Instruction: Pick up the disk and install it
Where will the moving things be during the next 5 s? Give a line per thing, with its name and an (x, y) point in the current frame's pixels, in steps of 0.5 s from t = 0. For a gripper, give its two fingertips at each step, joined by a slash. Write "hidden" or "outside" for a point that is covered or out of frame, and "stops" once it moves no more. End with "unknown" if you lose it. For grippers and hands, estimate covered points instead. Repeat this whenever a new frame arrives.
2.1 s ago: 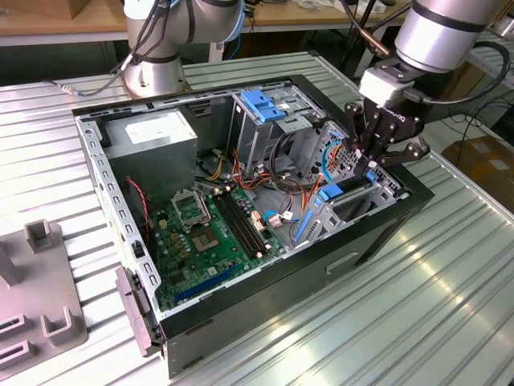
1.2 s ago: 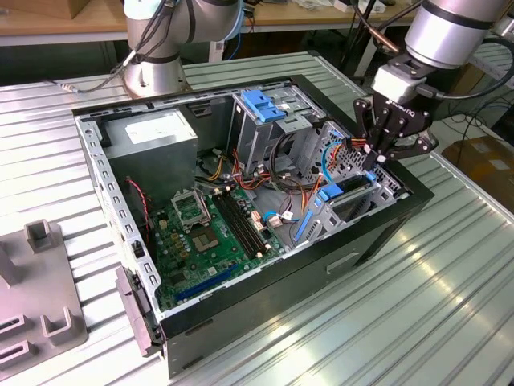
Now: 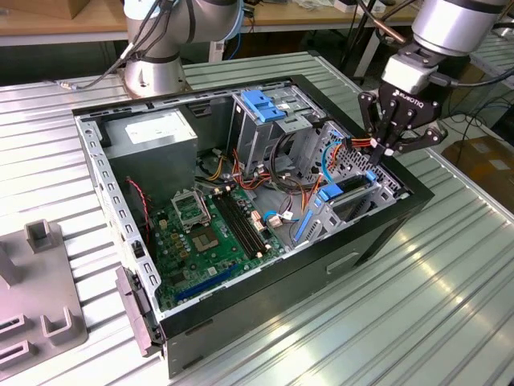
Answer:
gripper: (376, 159)/(377, 159) (379, 155)/(380, 156) (381, 153)/(382, 154) (383, 153)/(383, 153) (383, 152)/(384, 153) (384, 152)/(385, 152) (387, 148)/(388, 149) (385, 145)/(386, 145) (384, 142)/(385, 143) stops

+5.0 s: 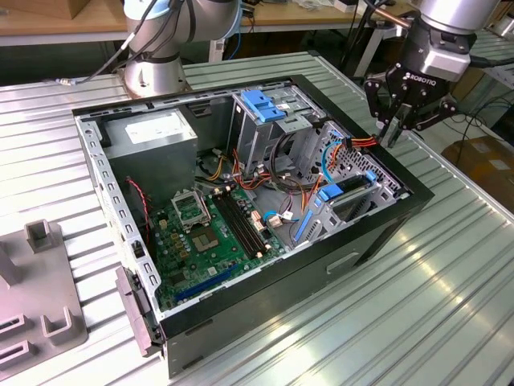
gripper: (382, 139)/(388, 141) (379, 137)/(390, 140) (379, 136)/(390, 139) (379, 135)/(389, 138) (379, 135)/(389, 138) (379, 135)/(389, 138) (379, 135)/(389, 138) (379, 135)/(390, 138) (378, 135)/(388, 137) (376, 133)/(386, 135) (373, 133)/(388, 136)

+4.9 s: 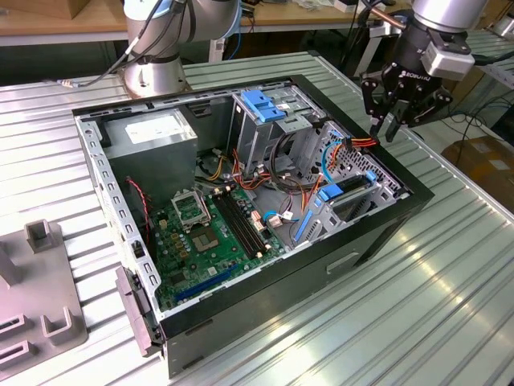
gripper: (373, 133)/(388, 135) (371, 133)/(389, 136) (369, 134)/(386, 136) (368, 135)/(385, 137) (367, 136)/(384, 137) (369, 136)/(382, 137) (376, 133)/(380, 133) (377, 132)/(380, 133) (374, 133)/(378, 134) (370, 135)/(373, 135) (369, 135)/(373, 136)

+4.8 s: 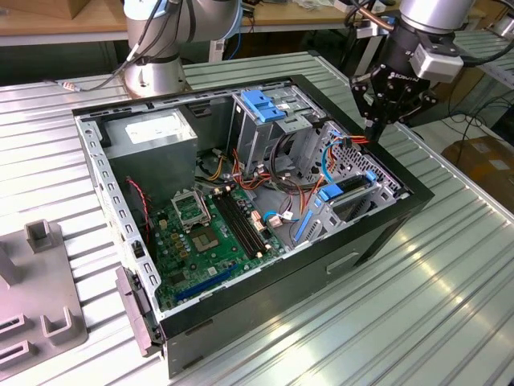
gripper: (369, 135)/(373, 136) (369, 135)/(373, 136) (367, 136)/(371, 137) (364, 138)/(368, 138) (363, 138)/(367, 139) (362, 139)/(366, 140) stops

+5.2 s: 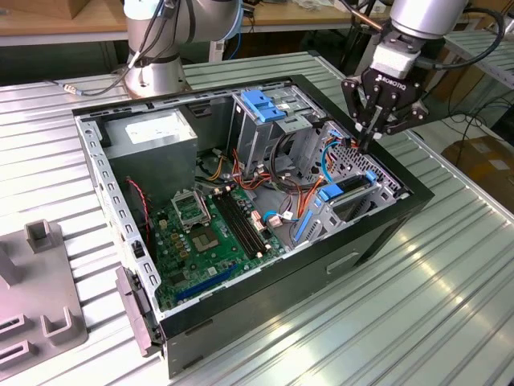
gripper: (361, 143)/(365, 144) (361, 144)/(364, 145) (360, 144)/(363, 146) (357, 146)/(361, 148) (357, 147)/(360, 150) (357, 149)/(360, 151) (361, 155)/(364, 157) (363, 158)/(366, 160) stops

